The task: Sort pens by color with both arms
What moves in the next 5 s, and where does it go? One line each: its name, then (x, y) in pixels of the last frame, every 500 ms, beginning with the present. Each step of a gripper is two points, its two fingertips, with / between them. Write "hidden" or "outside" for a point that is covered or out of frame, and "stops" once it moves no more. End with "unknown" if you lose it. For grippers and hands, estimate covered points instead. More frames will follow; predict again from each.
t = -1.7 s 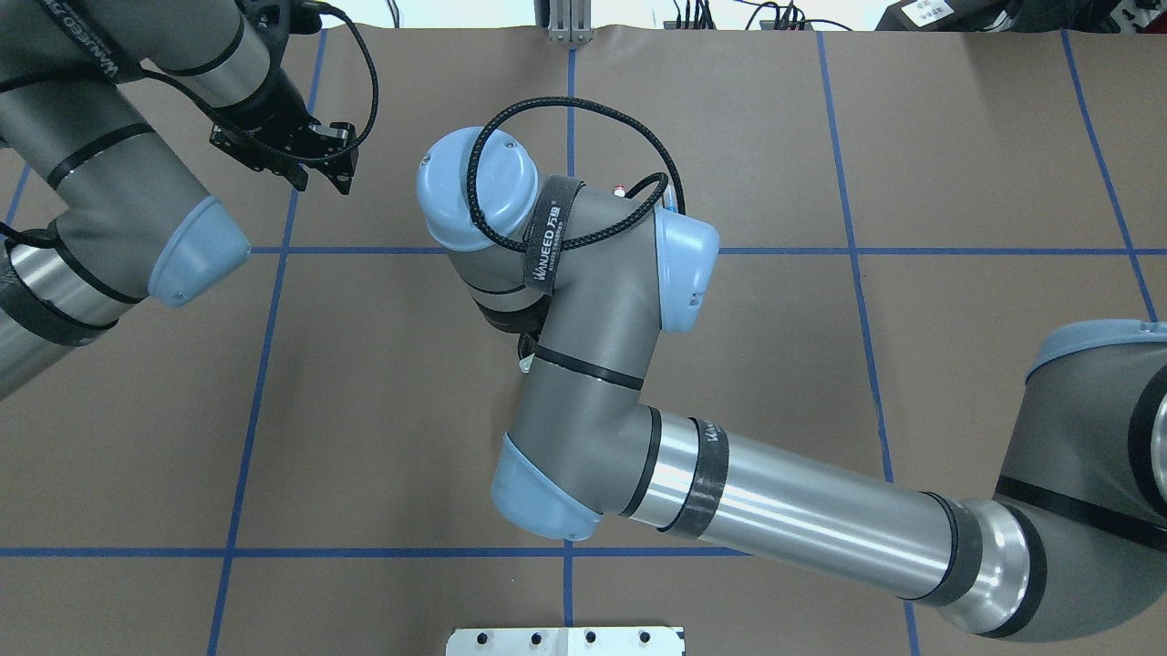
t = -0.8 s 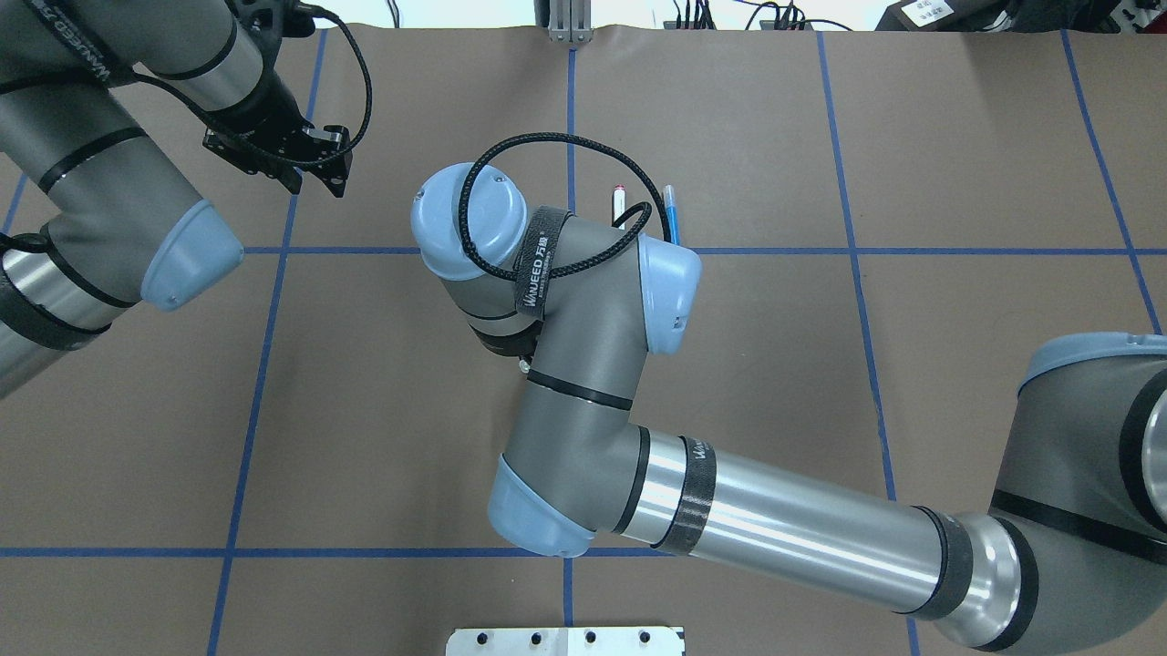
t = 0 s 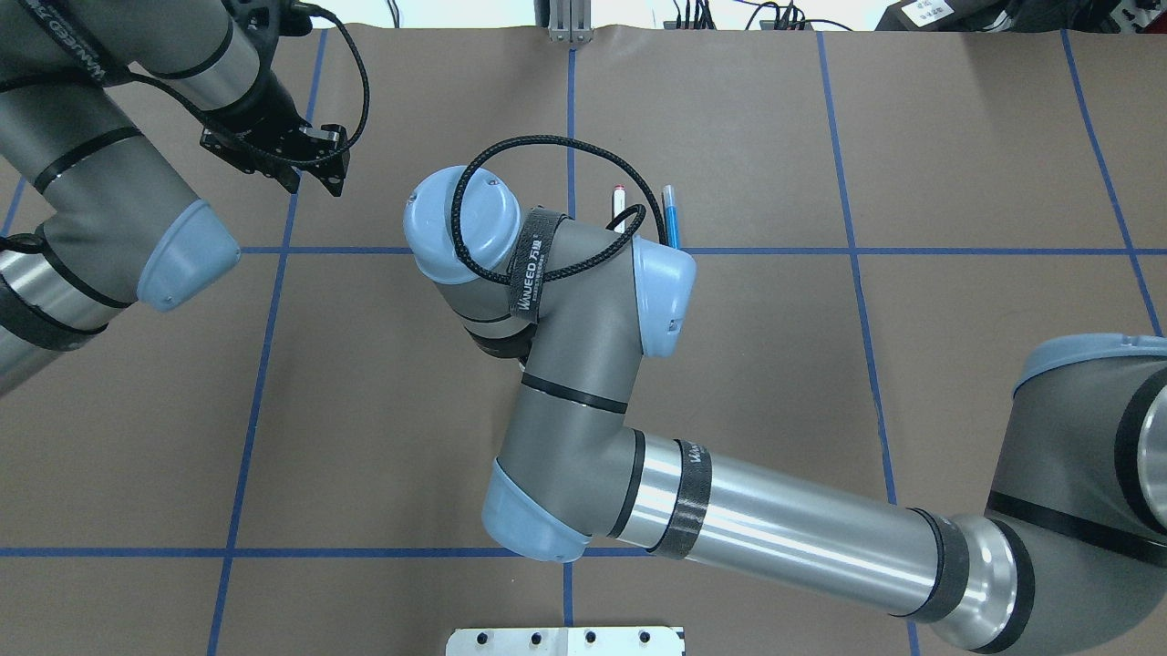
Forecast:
robot's right gripper: (509, 344)/(547, 372) (517, 347)/(549, 371) (520, 351)/(543, 368) (521, 353)/(542, 368) (529, 357)/(540, 366) (534, 360)/(545, 368) (523, 347)/(534, 355) (524, 280)/(537, 288) (540, 202)/(555, 207) (545, 170)/(559, 172) (570, 161)/(583, 162)

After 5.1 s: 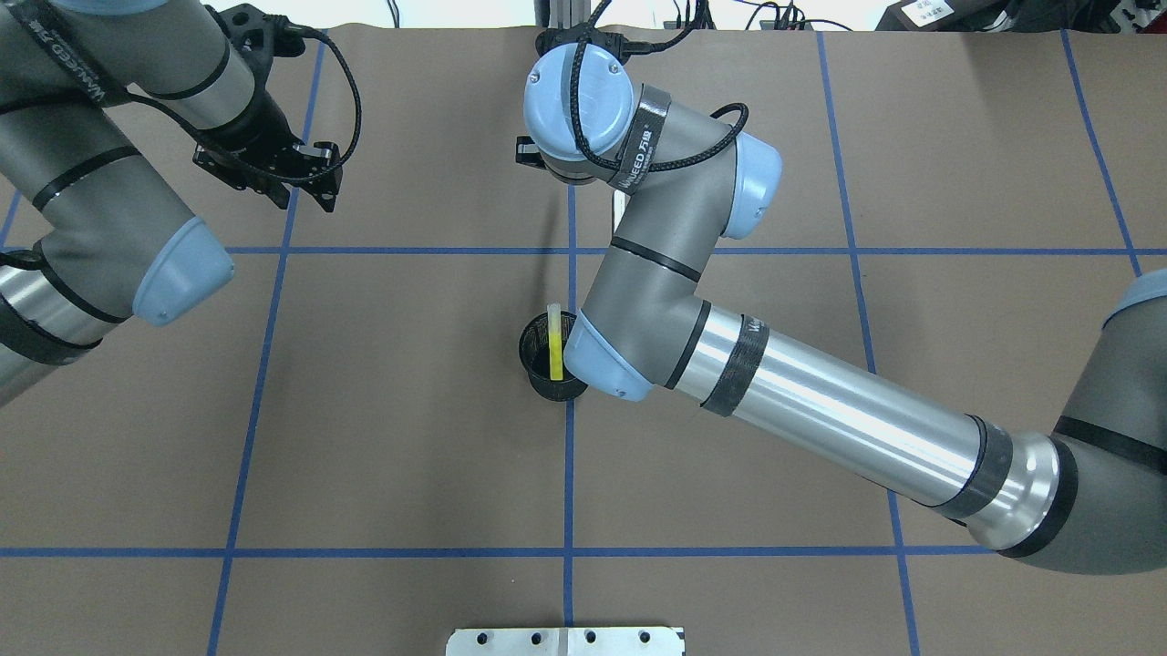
robot's left gripper: (289, 204)/(331, 206) (289, 204)/(332, 207) (289, 204)/(332, 207) (297, 204)/(340, 207) (343, 224)/(386, 223) (412, 264)/(455, 259) (470, 302)/(513, 295) (526, 302)/(568, 293) (542, 300)/(583, 290) stops
robot's right gripper: (572, 164)/(585, 165) (573, 183)/(586, 183) (560, 189)/(600, 188) (564, 185)/(633, 182) (640, 185)/(709, 179) (702, 180)/(773, 173) (739, 179)/(810, 174) (747, 180)/(817, 174) stops

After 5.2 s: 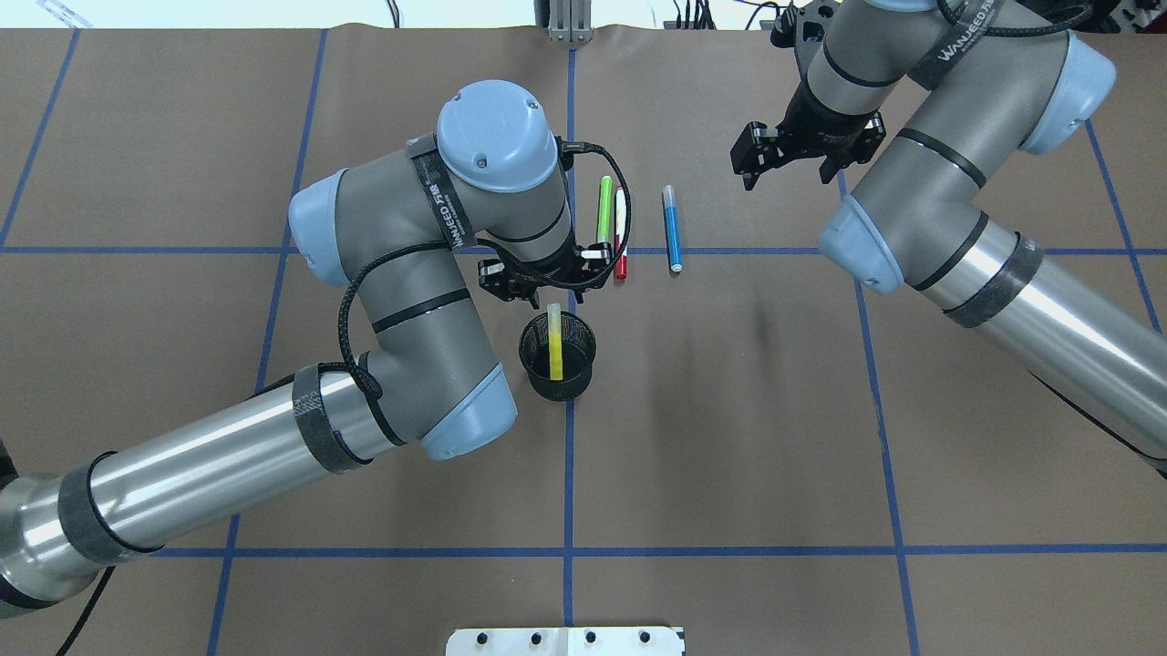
yellow marker pen: (554, 343) (554, 343) (554, 343) (554, 343) (555, 342) (555, 341) (556, 339) (555, 313) (556, 270) (560, 197) (552, 176)
robot's left gripper: (539, 302)/(579, 296) (541, 315)/(581, 312) (544, 318)/(578, 316) (543, 317)/(576, 315) (540, 312)/(569, 311) (546, 312)/(564, 311) (547, 311)/(561, 310) (547, 295)/(561, 295) (536, 219)/(551, 217) (546, 139)/(560, 137) (540, 139)/(553, 138)

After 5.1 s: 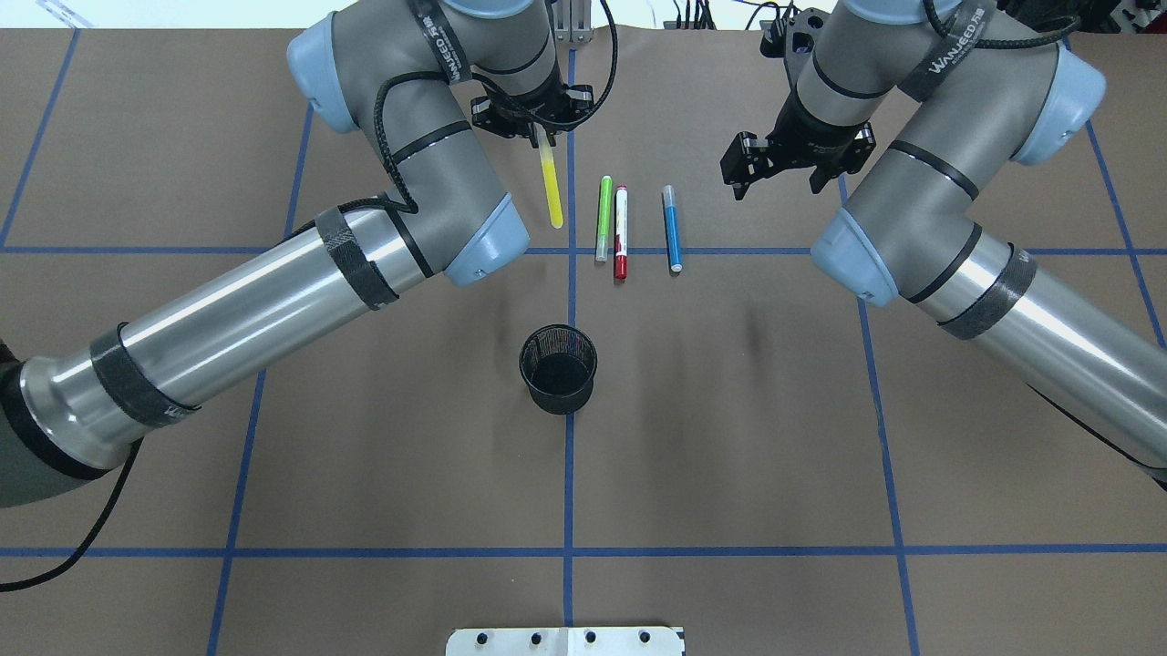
yellow marker pen: (549, 177) (549, 211) (556, 226) (563, 237) stops
robot's left gripper: (538, 142)/(551, 140) (538, 174)/(550, 173) (546, 195)/(561, 194) (547, 192)/(570, 191) (464, 153)/(516, 150) (274, 105)/(348, 117) (46, 84)/(116, 110) outside outside outside outside
robot's right gripper: (739, 193)/(809, 187) (739, 194)/(809, 188) (739, 194)/(810, 188) (738, 193)/(808, 187) (738, 186)/(808, 183) (798, 156)/(866, 152) (934, 145)/(997, 137) (1077, 150)/(1139, 139) outside outside outside

